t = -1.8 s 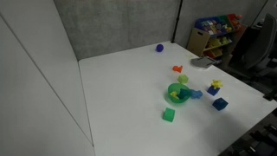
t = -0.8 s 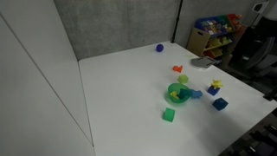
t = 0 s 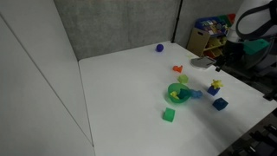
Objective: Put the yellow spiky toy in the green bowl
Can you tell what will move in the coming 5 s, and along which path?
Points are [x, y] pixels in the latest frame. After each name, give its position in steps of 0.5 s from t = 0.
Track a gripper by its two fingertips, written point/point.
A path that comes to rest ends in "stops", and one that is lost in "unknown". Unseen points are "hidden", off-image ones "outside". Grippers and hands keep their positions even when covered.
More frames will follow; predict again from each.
yellow spiky toy: [217, 84] [217, 84] [217, 84] [216, 84] [214, 83] [205, 84] [191, 84] [184, 82] stops
gripper: [227, 67]/[218, 71] [226, 73]/[216, 78] [229, 79]/[219, 84] [224, 82]/[215, 87] [219, 82]/[214, 85] [212, 78]/[209, 79] [202, 75]/[202, 75] [198, 73]/[196, 75] [208, 72]/[202, 79] [211, 75]/[203, 81] [205, 74]/[195, 79]

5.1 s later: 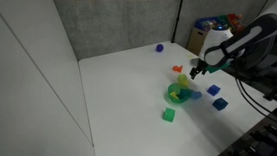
yellow spiky toy: [184, 82] [184, 82] [184, 82] [185, 83] [185, 80] [185, 77] [184, 74] [183, 81] [181, 88] [180, 95] [180, 95]
gripper: [203, 75]/[193, 79] [195, 78]/[185, 81] [191, 80]/[182, 83] [189, 83]/[182, 85] [186, 82]/[182, 84] [184, 78]/[180, 79] [189, 75]/[185, 77] [193, 78]/[189, 81] [197, 76]/[189, 83] [208, 65]/[199, 71] [235, 54]/[226, 61]

